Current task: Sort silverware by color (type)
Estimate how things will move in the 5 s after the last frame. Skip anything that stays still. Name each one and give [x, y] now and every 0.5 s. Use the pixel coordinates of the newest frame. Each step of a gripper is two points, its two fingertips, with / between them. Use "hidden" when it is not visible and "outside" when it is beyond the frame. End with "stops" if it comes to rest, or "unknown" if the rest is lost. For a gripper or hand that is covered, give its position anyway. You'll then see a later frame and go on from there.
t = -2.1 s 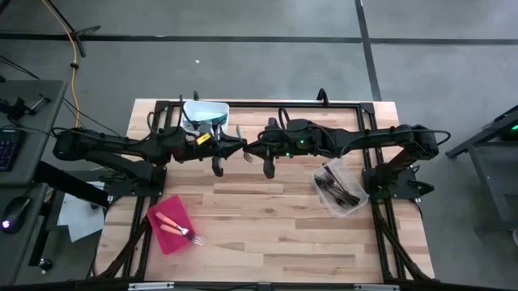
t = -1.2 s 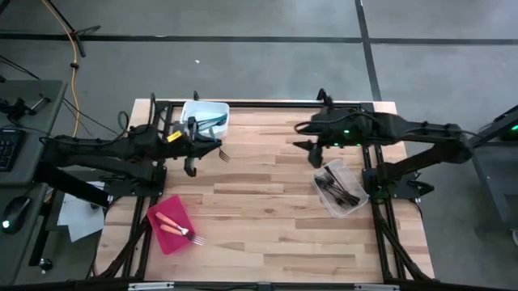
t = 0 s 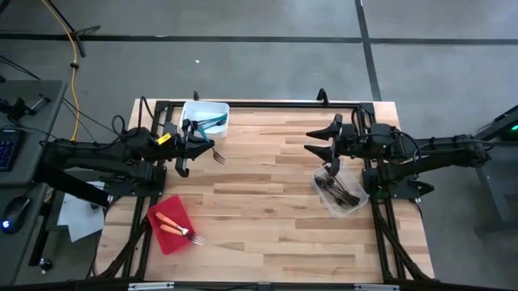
teal-handled fork: [210, 145] [212, 123] [209, 101] [205, 114] [203, 122] stops
robot's left gripper: [214, 142]/[214, 142] [215, 123]/[215, 123] [211, 100]/[211, 100] [206, 110]/[206, 110] [206, 118]/[206, 118] [205, 120]/[206, 122] [202, 112]/[206, 119] [222, 100]/[226, 105] [234, 119]/[235, 129] [231, 136]/[229, 145] [230, 133]/[229, 142]

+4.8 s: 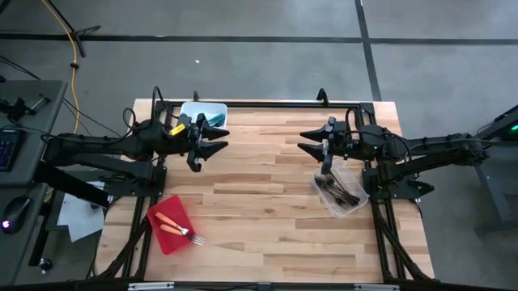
robot's left gripper: [230, 133]/[229, 142] [230, 133]/[229, 142] [230, 136]/[228, 145] [230, 136]/[228, 145] [230, 136]/[228, 145] [229, 135]/[228, 144] [228, 134]/[226, 144] [224, 132]/[222, 142] [224, 132]/[222, 141] [219, 140]/[215, 150] [200, 140]/[197, 148]

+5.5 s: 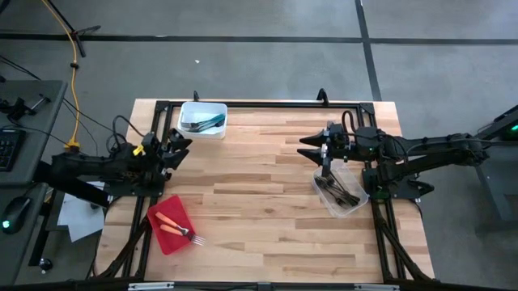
robot's left gripper: [193, 142]/[190, 151] [202, 153]/[201, 158] [207, 173]/[207, 173] stops
robot's right gripper: [298, 150]/[299, 141] [298, 152]/[299, 144] [298, 153]/[299, 145] [301, 157]/[302, 150] [324, 153]/[324, 153] [325, 159]/[325, 159] [321, 169]/[321, 169] stops

